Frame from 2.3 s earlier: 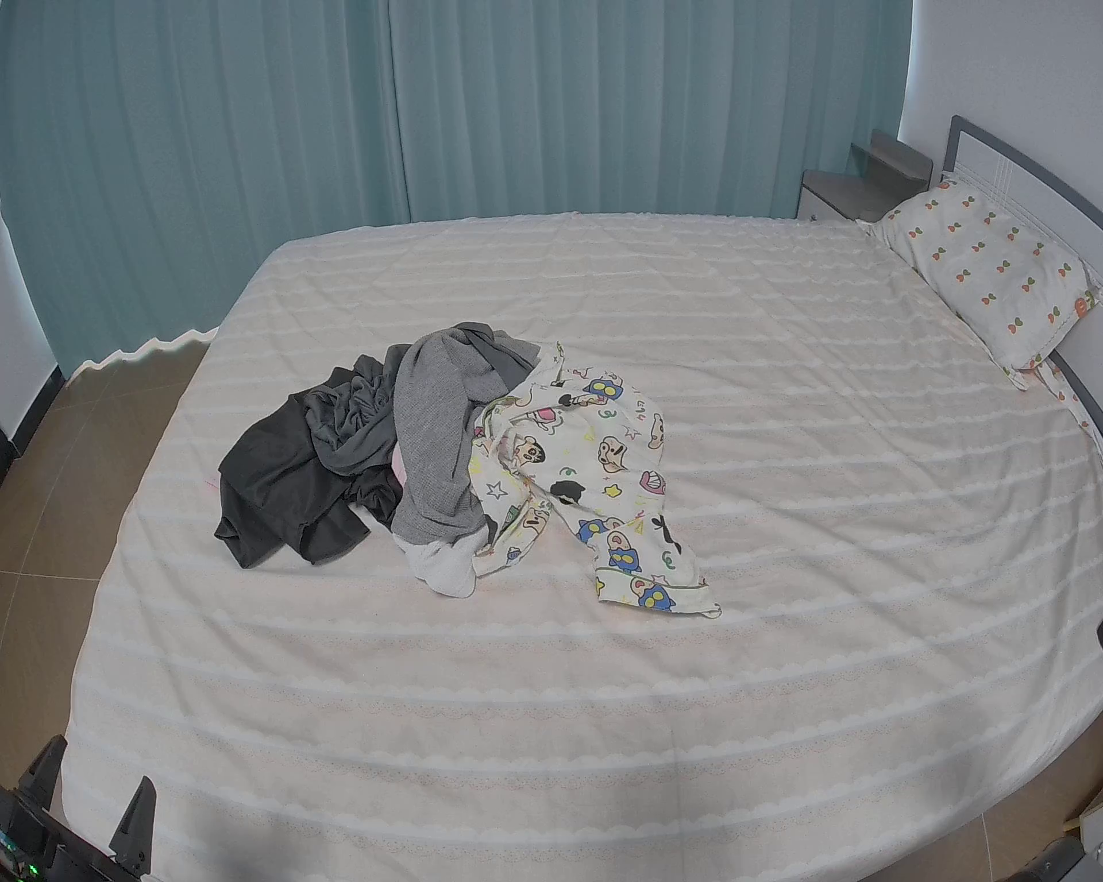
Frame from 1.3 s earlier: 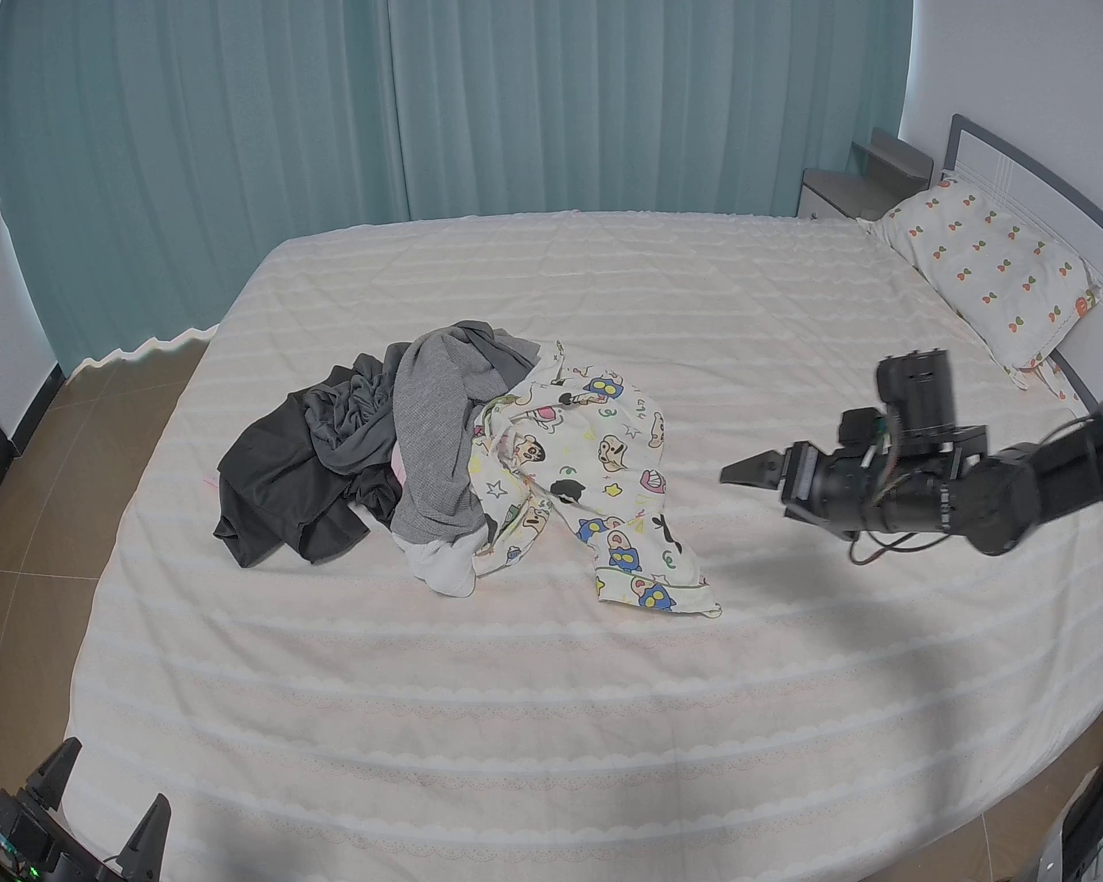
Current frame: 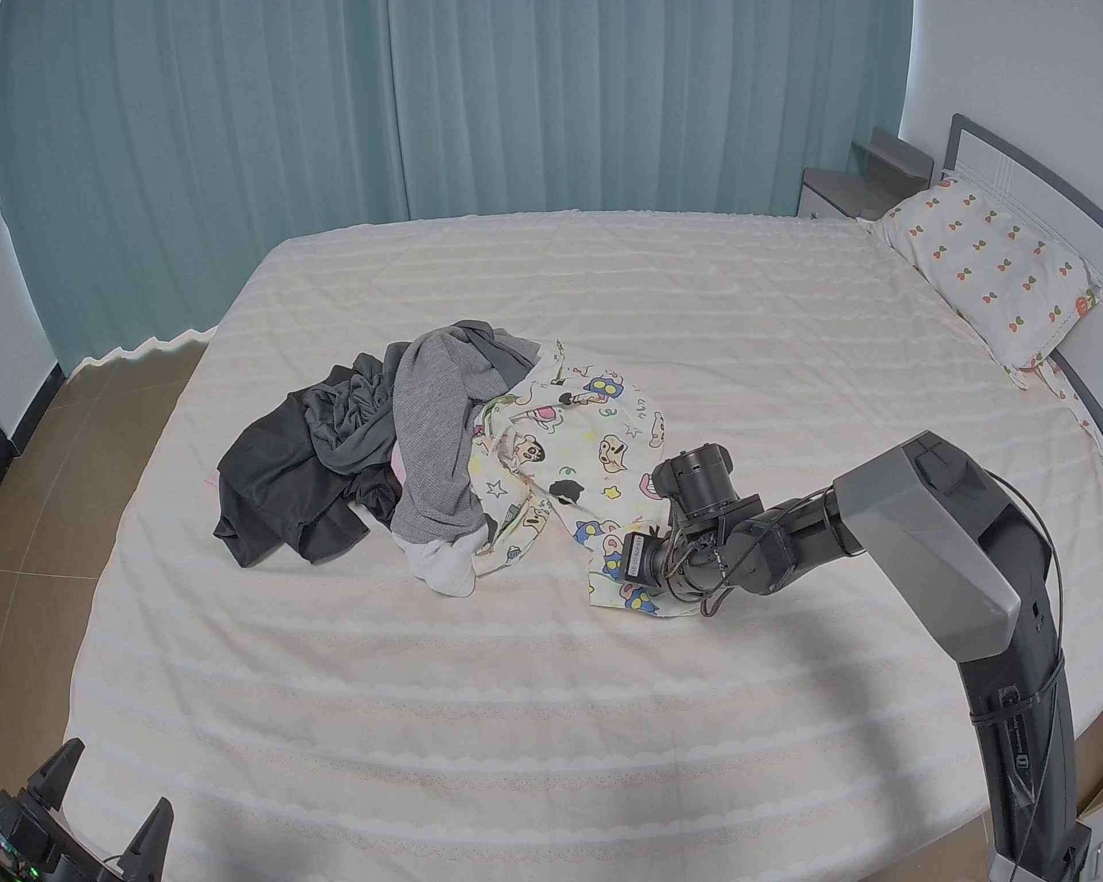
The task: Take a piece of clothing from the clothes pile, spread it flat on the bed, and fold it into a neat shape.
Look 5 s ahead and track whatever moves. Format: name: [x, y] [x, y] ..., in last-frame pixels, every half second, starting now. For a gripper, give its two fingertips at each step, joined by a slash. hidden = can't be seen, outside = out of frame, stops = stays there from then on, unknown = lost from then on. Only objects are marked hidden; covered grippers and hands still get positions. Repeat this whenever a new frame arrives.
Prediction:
cartoon print pajama shirt: [577, 472] [582, 479] [599, 489] [651, 528] [698, 565] [731, 528] [740, 503] stops
robot's left gripper: [81, 743]/[163, 799] [81, 743]/[163, 799] [71, 730]/[152, 790] [87, 616]/[165, 711] [309, 593]/[388, 688] [488, 665]/[569, 741] [508, 738]/[598, 802] [534, 687]/[645, 732] [503, 659]/[619, 684] [457, 681]/[566, 714] [486, 688]/[591, 720]
robot's right gripper: [631, 572]/[638, 574] [651, 576]/[654, 577] [713, 532]/[716, 533] [785, 469]/[787, 471] [832, 390]/[831, 393] [851, 236]/[848, 242] [824, 202]/[822, 208] [813, 197]/[812, 203] [810, 198]/[809, 204] [822, 195]/[821, 202] [826, 199]/[825, 205]

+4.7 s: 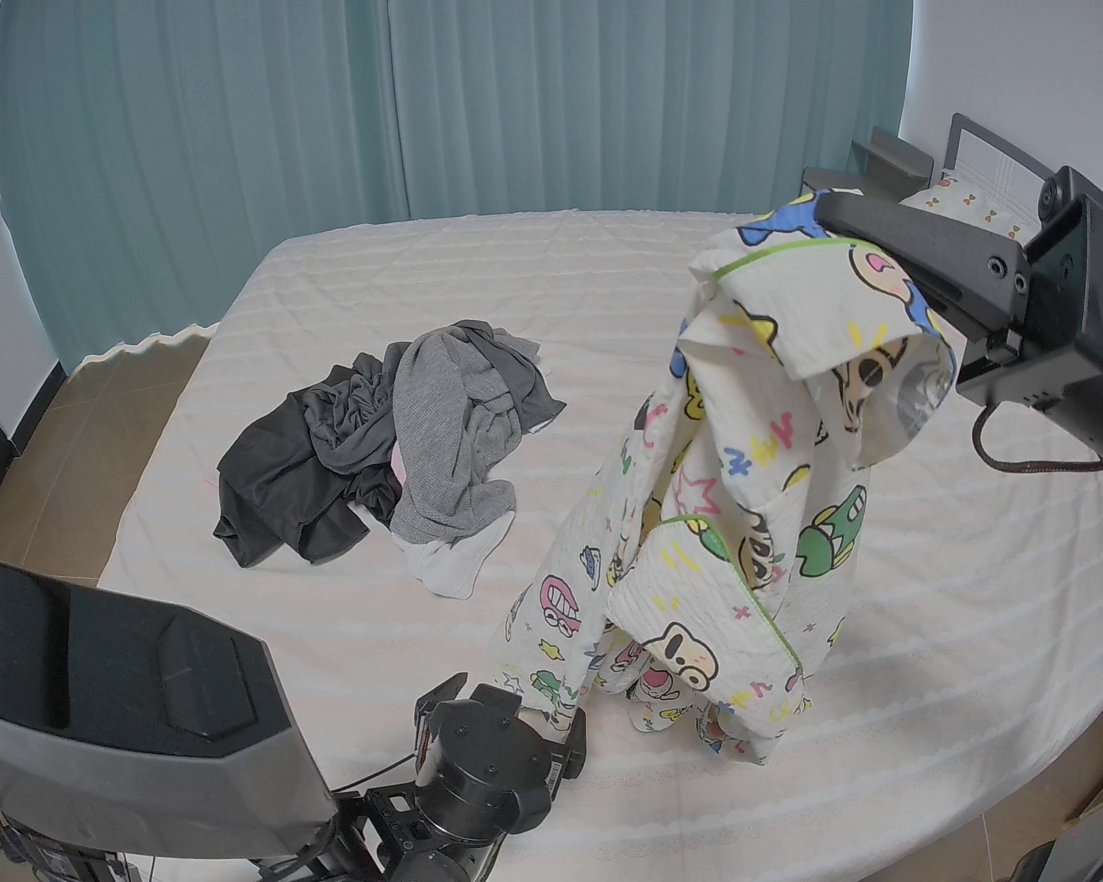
cartoon print pajama shirt: [736, 496] [740, 501] [723, 505] [693, 507] [629, 393] [617, 426] [617, 429] stops
robot's left gripper: [466, 679]/[573, 712] [495, 693]/[589, 718] [511, 652]/[516, 652] [346, 457]/[351, 456] [162, 212]/[166, 208] [126, 266]/[130, 263] [125, 277]/[129, 273] [139, 282]/[142, 279] stops
robot's right gripper: [823, 197]/[822, 203] [833, 198]/[831, 204] [889, 269]/[888, 274] [963, 361]/[963, 364] [1050, 216]/[1049, 220] [1056, 238]/[1054, 242] [1062, 213]/[1060, 216] [1076, 205]/[1073, 208] [1076, 203]/[1074, 207] [1071, 203]/[1069, 206] [1066, 190]/[1064, 194]

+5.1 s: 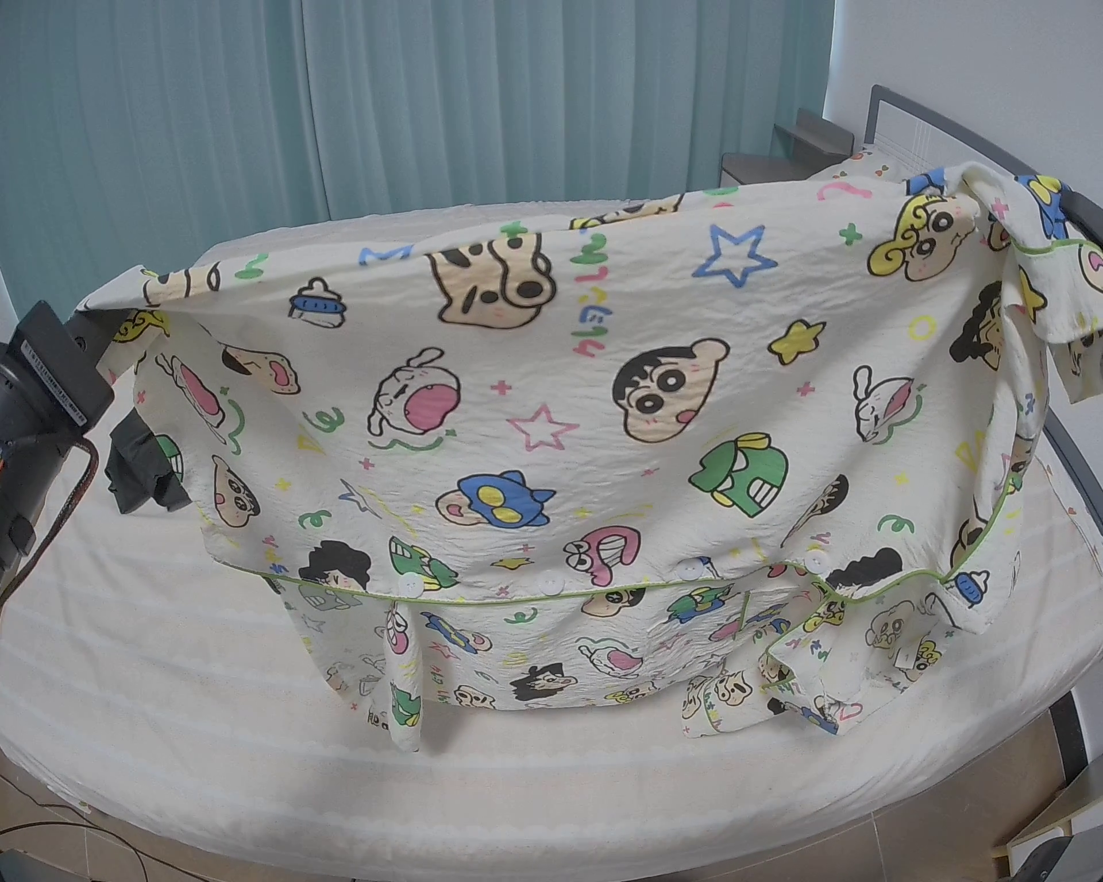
cartoon print pajama shirt: [620, 436] [624, 431] [627, 425] [625, 439] [616, 482] [607, 525] [605, 557] [609, 580] [612, 603] [609, 621] [605, 640]
robot's left gripper: [140, 280]/[143, 276] [139, 278]/[143, 275] [139, 282]/[143, 279] [114, 274]/[117, 270] [45, 266]/[46, 262] [84, 376]/[86, 374] [170, 422]/[174, 421] [240, 380]/[244, 378] [321, 406]/[325, 405] [374, 434]/[378, 432] [384, 447]/[387, 446]
robot's right gripper: [1064, 190]/[1062, 194] [1060, 191]/[1058, 195] [1060, 196]/[1058, 200] [1091, 199]/[1088, 202] outside [1070, 281]/[1068, 283] [993, 331]/[992, 333] [918, 321]/[919, 323] [854, 340]/[855, 341] [798, 382]/[800, 383] [787, 407]/[789, 408]

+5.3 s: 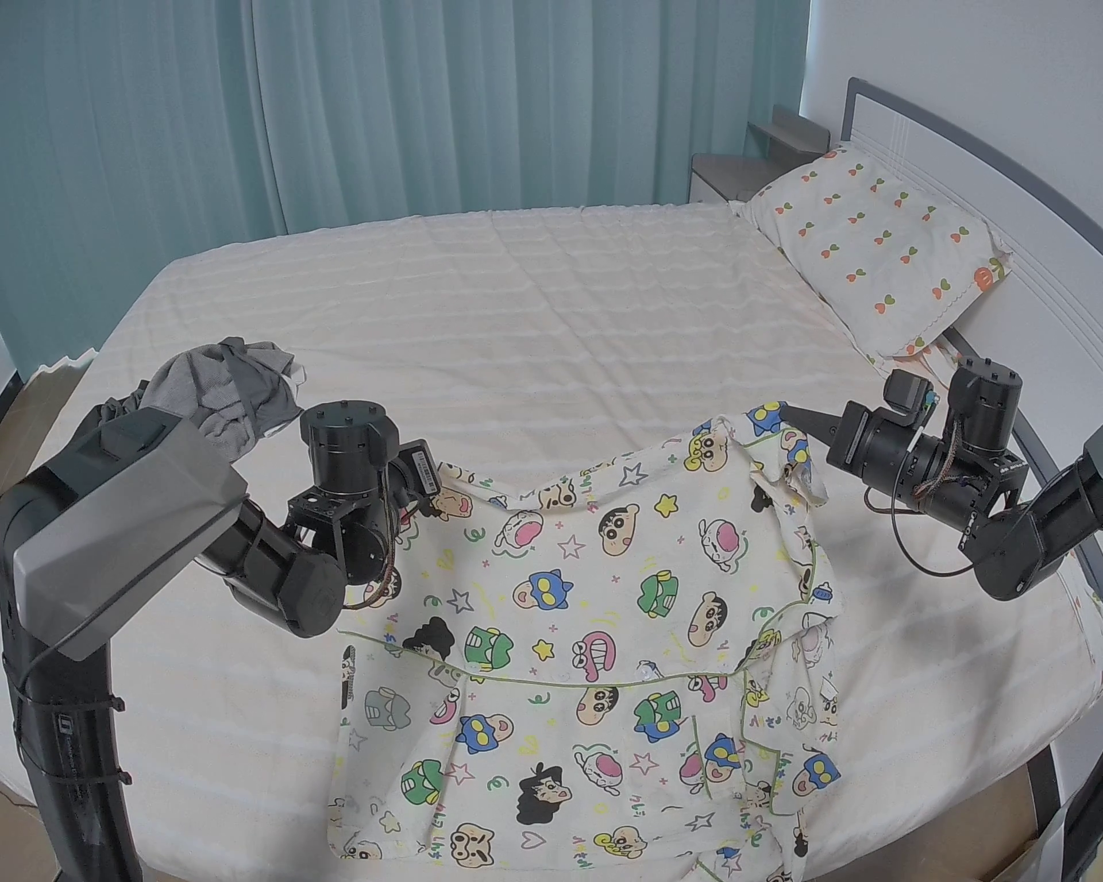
cartoon print pajama shirt: [603, 651] [598, 661] [594, 669] stops
robot's left gripper: [393, 454]/[397, 453] [411, 461]/[415, 460] [380, 492]/[434, 479] [331, 482]/[396, 459] [292, 490]/[354, 453] [272, 586]/[311, 516] [261, 615]/[291, 538] stops
robot's right gripper: [783, 415]/[785, 416] [765, 440]/[767, 441] [743, 426]/[779, 452] [792, 414]/[823, 456] [831, 492]/[856, 531] [849, 589]/[868, 608] [817, 644]/[836, 657] [803, 637]/[823, 647] [812, 633]/[814, 634] [832, 619]/[833, 619] [867, 604]/[868, 604]

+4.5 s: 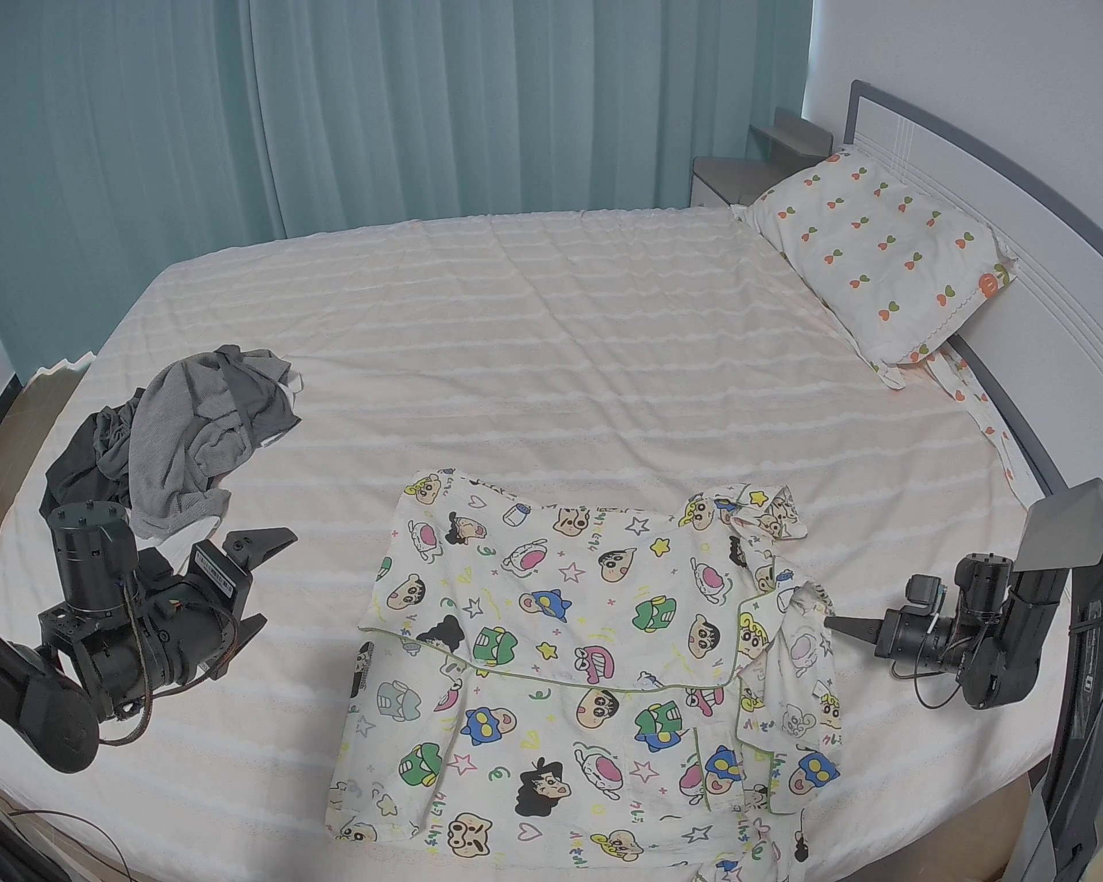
cartoon print pajama shirt: [593, 672] [598, 672] [604, 671] [615, 668] stops
robot's left gripper: [263, 617]/[291, 538] [262, 617]/[290, 538] [261, 618]/[290, 540] [263, 624]/[292, 547] [321, 687]/[364, 619] [379, 789]/[439, 737] [390, 792]/[452, 741] [408, 775]/[461, 731] [391, 731]/[394, 728] [355, 671]/[358, 668] [356, 682]/[359, 680]
robot's right gripper: [832, 619]/[833, 619] [867, 604]/[868, 604] [883, 594]/[884, 595] [900, 579]/[901, 580] [909, 568]/[914, 571] [902, 566]/[920, 583] stops

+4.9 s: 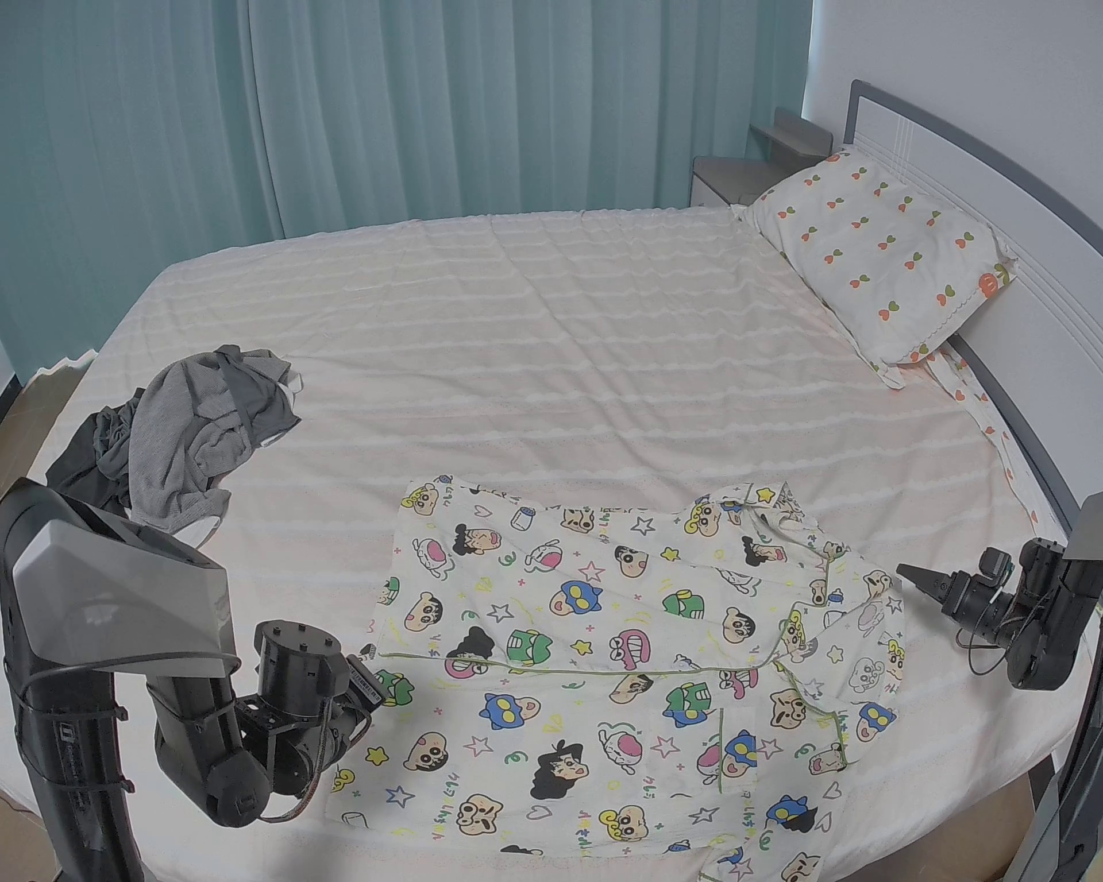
robot's left gripper: [358, 681]/[360, 679] [346, 676]/[349, 673] [325, 683]/[353, 657] [308, 669]/[345, 610] [313, 678]/[330, 609] [312, 698]/[327, 628] stops
robot's right gripper: [901, 568]/[919, 584] [901, 567]/[920, 583] [901, 567]/[920, 583] [922, 519]/[932, 550] [837, 461]/[853, 513] [748, 464]/[777, 516] [730, 456]/[765, 506] [733, 463]/[768, 511] [736, 459]/[767, 499] [752, 453]/[753, 455] [721, 437]/[734, 448]

